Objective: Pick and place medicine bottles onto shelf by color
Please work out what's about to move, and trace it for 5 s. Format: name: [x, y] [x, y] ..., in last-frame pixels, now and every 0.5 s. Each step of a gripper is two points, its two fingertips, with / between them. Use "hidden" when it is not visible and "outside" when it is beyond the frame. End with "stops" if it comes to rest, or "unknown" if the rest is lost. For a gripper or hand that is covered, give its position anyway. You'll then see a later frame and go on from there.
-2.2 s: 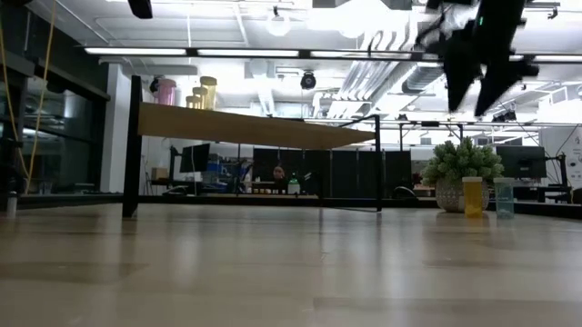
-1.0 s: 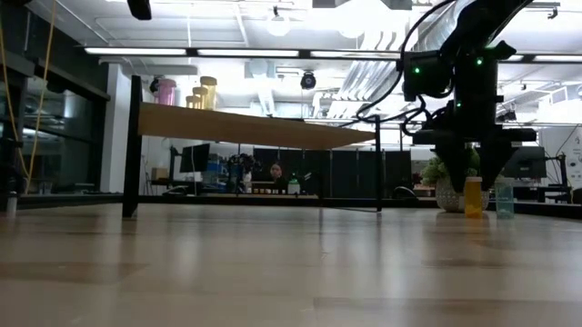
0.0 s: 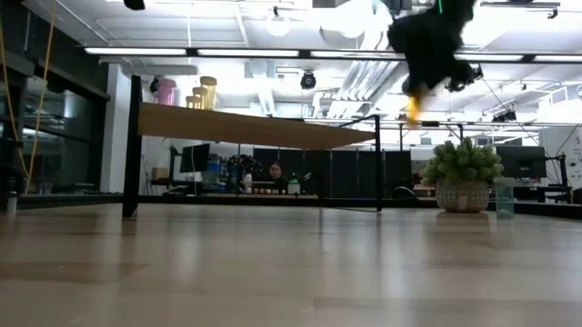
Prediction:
orange medicine bottle: [415, 104] [312, 35] [271, 75] [311, 98] [334, 112] [330, 112] stops
robot's right gripper: [411, 103]/[418, 108] [307, 21]/[314, 30] [267, 69]/[275, 75] [322, 104]/[330, 104] [330, 109]/[337, 110] [319, 109]/[331, 110] [310, 88]/[322, 91] [346, 39]/[356, 55] [336, 94]/[350, 102] [318, 110]/[333, 114] [319, 114]/[332, 119]

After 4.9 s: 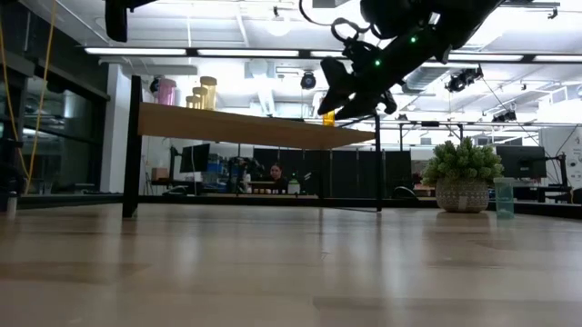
orange medicine bottle: [328, 113] [328, 113] [289, 74] [246, 74] [222, 86] [217, 100] [217, 109] stops
robot's right gripper: [318, 114]/[333, 119] [321, 115]/[329, 118] [285, 65]/[291, 69] [217, 77]/[222, 81] [217, 83]/[220, 87] [210, 103]/[213, 105] [211, 110]/[215, 112] [215, 116]/[219, 118] [210, 112]/[215, 116] [208, 111]/[217, 117] [245, 110]/[252, 119]

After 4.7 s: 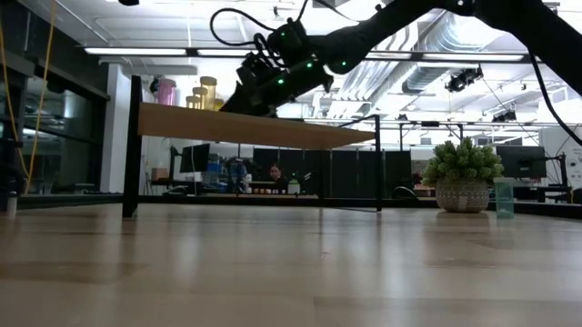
translucent teal medicine bottle: [504, 198] [504, 198] [504, 198] [504, 198] [504, 198] [504, 198] [504, 198] [504, 198] [507, 198] [509, 196] [486, 170]
robot's right gripper: [216, 116]/[225, 123] [279, 88]/[283, 98] [362, 11]/[363, 35] outside outside [471, 116]/[497, 127] [495, 194]/[531, 197] [494, 208]/[530, 212] [495, 214]/[527, 215] [501, 214]/[520, 215] [482, 197]/[493, 196]

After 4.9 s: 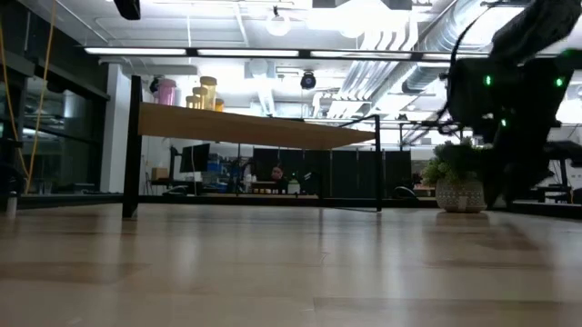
translucent teal medicine bottle: [499, 187] [432, 101] [356, 78] [330, 86] [328, 105] [331, 111] stops
robot's right gripper: [490, 204]/[503, 204] [438, 121]/[442, 128] [342, 89]/[347, 97] [306, 95]/[313, 99] [319, 124]/[327, 127] [325, 128]/[333, 129] [323, 127]/[336, 129] [325, 126]/[344, 129] [364, 107]/[378, 112] [343, 77]/[353, 86] [332, 102]/[343, 108]

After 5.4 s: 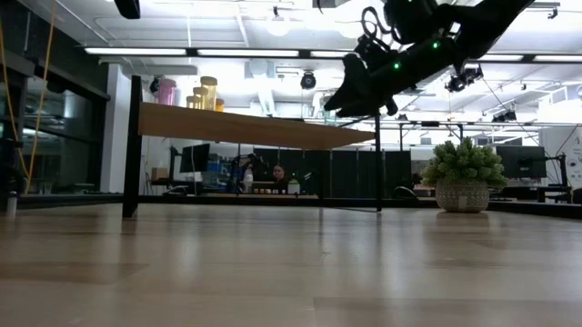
translucent teal medicine bottle: [330, 112] [329, 112] [329, 112] [327, 107] [316, 83] [290, 86] [261, 97] [242, 105] [241, 109] stops
robot's right gripper: [324, 109]/[335, 116] [321, 105]/[332, 112] [322, 106]/[331, 111] [321, 105]/[326, 108] [318, 81]/[321, 86] [268, 66]/[273, 70] [236, 91]/[242, 94] [236, 108]/[242, 111] stops

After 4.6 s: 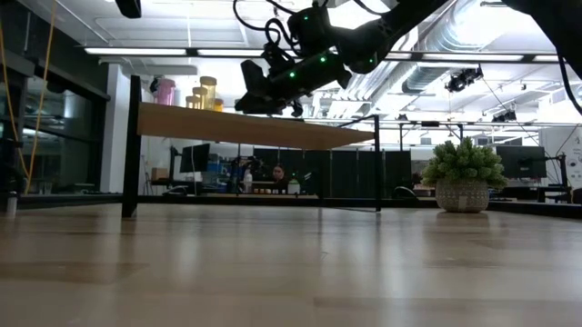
robot's right gripper: [236, 108]/[241, 111] [233, 107]/[244, 112] [241, 113]/[252, 118] [312, 66]/[318, 77] outside outside outside outside outside outside outside

